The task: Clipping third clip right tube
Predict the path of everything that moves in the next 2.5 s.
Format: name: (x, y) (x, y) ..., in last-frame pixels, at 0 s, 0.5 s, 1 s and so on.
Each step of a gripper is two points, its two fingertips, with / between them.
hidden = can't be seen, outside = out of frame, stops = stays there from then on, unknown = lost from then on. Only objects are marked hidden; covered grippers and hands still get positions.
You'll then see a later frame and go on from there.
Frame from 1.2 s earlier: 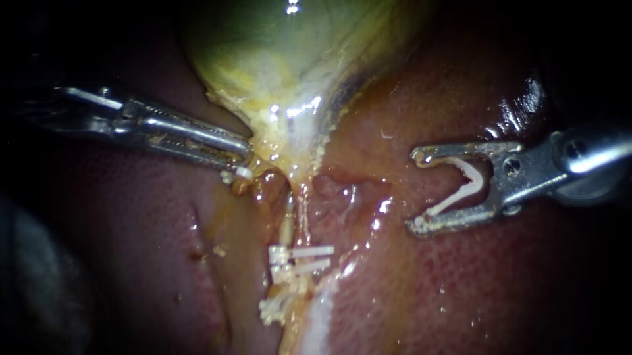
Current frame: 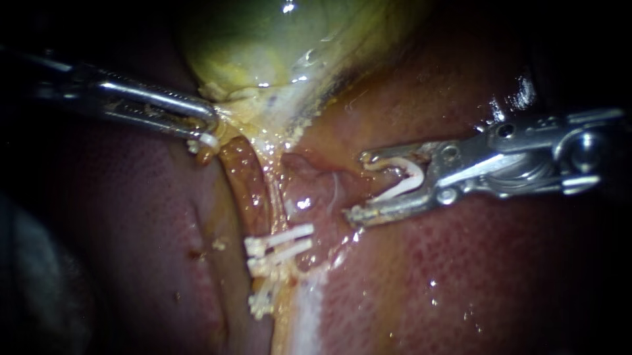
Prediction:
white surgical clip: (393, 183) (340, 179) (286, 174) (263, 167) (261, 159) (269, 158)
thin tissue tube: (276, 207) (276, 206) (276, 205) (277, 201) (278, 193) (282, 192)
right gripper: (361, 159)/(347, 216) (305, 158)/(289, 206) (249, 157)/(231, 196) (226, 155)/(211, 180) (225, 151)/(216, 160) (230, 149)/(224, 159)

